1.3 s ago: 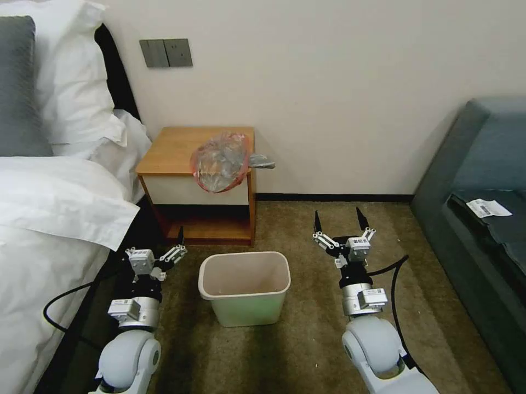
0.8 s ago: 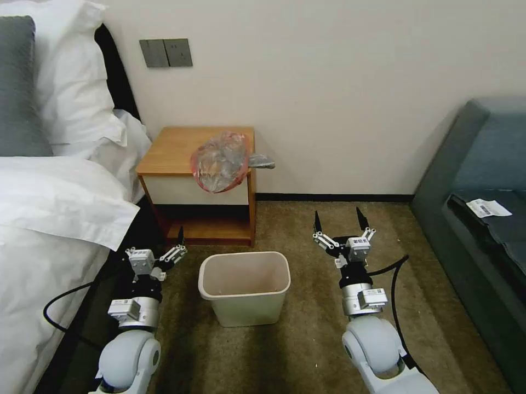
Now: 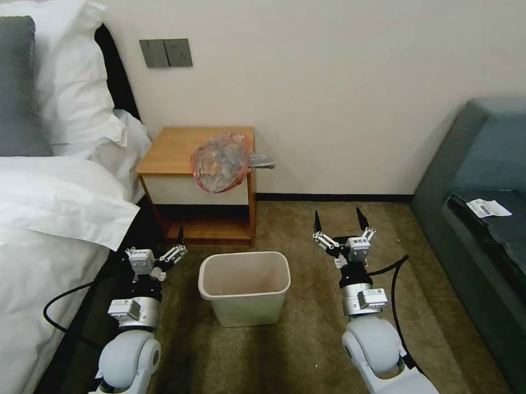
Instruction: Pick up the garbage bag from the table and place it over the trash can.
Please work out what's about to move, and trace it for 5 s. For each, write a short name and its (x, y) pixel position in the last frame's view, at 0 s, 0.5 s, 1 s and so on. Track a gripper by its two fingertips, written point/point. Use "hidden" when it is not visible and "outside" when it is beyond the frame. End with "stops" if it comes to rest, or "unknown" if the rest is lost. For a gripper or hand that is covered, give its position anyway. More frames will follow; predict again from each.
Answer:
robot's left gripper: (143, 229)/(181, 227) (119, 232)/(159, 228) (57, 252)/(107, 244) (100, 247)/(142, 247) (136, 243)/(172, 250) (119, 217)/(156, 220) (138, 224)/(171, 224) (143, 229)/(176, 230) stops
robot's right gripper: (358, 210)/(318, 213) (361, 216)/(321, 220) (373, 254)/(332, 259) (369, 249)/(328, 254) (357, 218)/(317, 228) (329, 183)/(297, 200) (291, 164)/(269, 186) (276, 140)/(260, 165) (268, 145)/(255, 170) (266, 146)/(258, 159) (259, 160)/(259, 161)

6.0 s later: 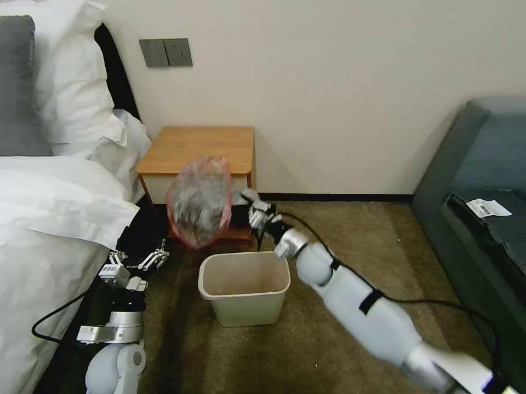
translucent garbage bag with red drawstring: (205, 202) (205, 251) (211, 275) (212, 280) stops
robot's left gripper: (126, 228)/(161, 226) (133, 231)/(167, 229) (139, 231)/(173, 230) (141, 231)/(175, 230) (146, 230)/(179, 228) (149, 230)/(181, 229) (152, 231)/(184, 230) (170, 230)/(200, 227) (138, 241)/(179, 235) (166, 262)/(202, 259) (176, 275)/(208, 269)
robot's right gripper: (241, 195)/(241, 195) (238, 243)/(238, 243) (247, 262)/(247, 262) (252, 263)/(246, 273) (269, 250)/(254, 277) (269, 236)/(254, 266) (266, 251)/(260, 285) (269, 226)/(256, 258) (277, 222)/(256, 250) (284, 222)/(262, 250) (286, 227)/(264, 256)

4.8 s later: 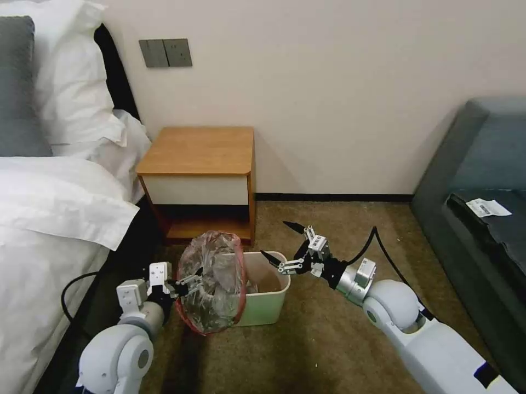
translucent garbage bag with red drawstring: (212, 282) (213, 282) (217, 280) (222, 278) (223, 279) (215, 275) (215, 269) (217, 264) (218, 265) stops
pale green plastic trash can: (244, 287) (244, 287) (244, 287) (244, 287) (242, 291) (234, 284) (234, 273) (236, 267) stops
robot's left gripper: (168, 272)/(202, 267) (180, 277)/(211, 271) (182, 281)/(211, 274) (194, 281)/(218, 275) (201, 281)/(208, 280) (195, 276)/(198, 275) (185, 266)/(188, 265) (192, 258)/(195, 257) (196, 259)/(199, 258) (194, 257)/(197, 257) (191, 255)/(194, 255)
robot's right gripper: (286, 223)/(263, 251) (286, 231)/(264, 259) (287, 235)/(264, 264) (290, 237)/(267, 266) (291, 237)/(268, 267) (288, 234)/(264, 262) (265, 216)/(238, 236) (243, 215)/(219, 230) (236, 220)/(223, 228) (229, 226)/(229, 226) (240, 222)/(239, 222)

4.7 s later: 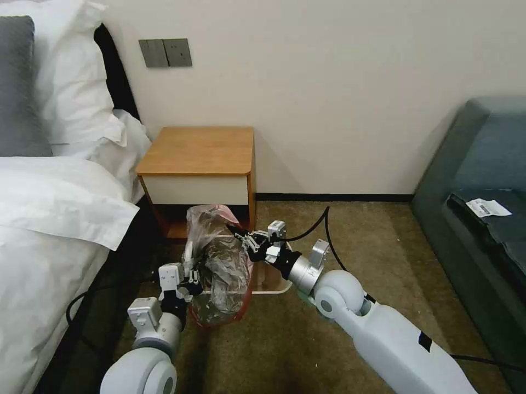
translucent garbage bag with red drawstring: (219, 265) (223, 264) (230, 264) (234, 264) (238, 259) (233, 254) (228, 254) (230, 254) (233, 252) stops
pale green plastic trash can: (238, 266) (235, 262) (233, 261) (231, 259) (236, 255) (231, 248) stops
robot's left gripper: (194, 257)/(197, 256) (189, 255)/(192, 254) (188, 254)/(191, 254) (185, 253)/(188, 252) (189, 248)/(192, 248) (182, 242)/(185, 241) (180, 238)/(183, 237) (183, 241)/(185, 240) (183, 243)/(186, 242) (181, 239)/(184, 238) (178, 238)/(181, 236)
robot's right gripper: (229, 226)/(229, 226) (250, 222)/(250, 222) (269, 221)/(269, 221) (283, 220)/(283, 221) (288, 224)/(287, 224) (281, 230)/(281, 230) (278, 234)/(278, 234) (279, 230)/(279, 230) (288, 217)/(287, 217) (291, 225)/(291, 225) (291, 231)/(291, 231)

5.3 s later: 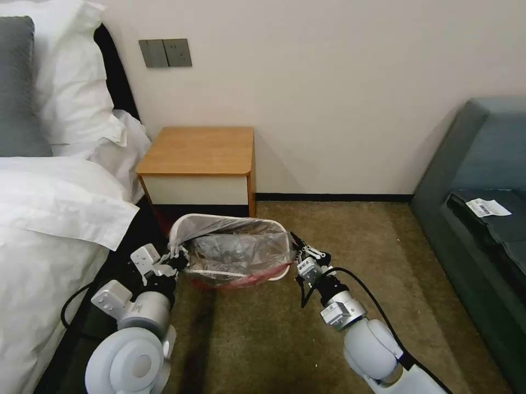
translucent garbage bag with red drawstring: (233, 250) (237, 245) (240, 242) (238, 231) (233, 211) (233, 212) (237, 218) (237, 218) (235, 215) stops
pale green plastic trash can: (230, 247) (235, 244) (239, 242) (236, 231) (228, 214) (226, 213) (228, 219) (228, 219) (227, 216) stops
robot's left gripper: (178, 235)/(180, 234) (184, 234)/(186, 232) (194, 236)/(196, 233) (191, 233)/(194, 230) (190, 233)/(191, 231) (193, 238)/(194, 237) (197, 243)/(198, 242) stops
robot's right gripper: (294, 235)/(294, 235) (297, 235)/(297, 235) (297, 233)/(297, 233) (299, 231)/(299, 231) (313, 227)/(304, 233) (323, 221)/(290, 234) (289, 222)/(258, 223) (281, 221)/(257, 220) (275, 219)/(266, 219) (271, 217)/(271, 217) (272, 216)/(272, 216)

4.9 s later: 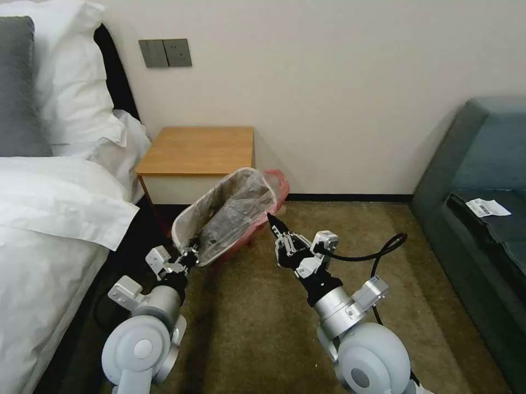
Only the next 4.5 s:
translucent garbage bag with red drawstring: (234, 215) (232, 212) (236, 214) (239, 220) (237, 230) (234, 244) (231, 259) (235, 265) (242, 266) (249, 267)
pale green plastic trash can: (226, 217) (224, 213) (227, 214) (231, 219) (231, 229) (230, 244) (229, 259) (233, 266) (241, 267) (249, 267)
robot's left gripper: (197, 241)/(197, 240) (194, 239)/(194, 238) (198, 238)/(199, 237) (205, 241)/(206, 240) (198, 253)/(198, 253) (176, 260)/(177, 259) (180, 255)/(181, 255) (198, 253)/(199, 253) (204, 255)/(205, 255) (208, 255)/(210, 255)
robot's right gripper: (271, 216)/(271, 216) (277, 222)/(276, 222) (285, 223)/(284, 223) (293, 226)/(293, 226) (324, 220)/(317, 221) (306, 206)/(304, 207) (260, 242)/(259, 242) (242, 256)/(241, 256) (239, 254)/(239, 254) (236, 264)/(236, 264)

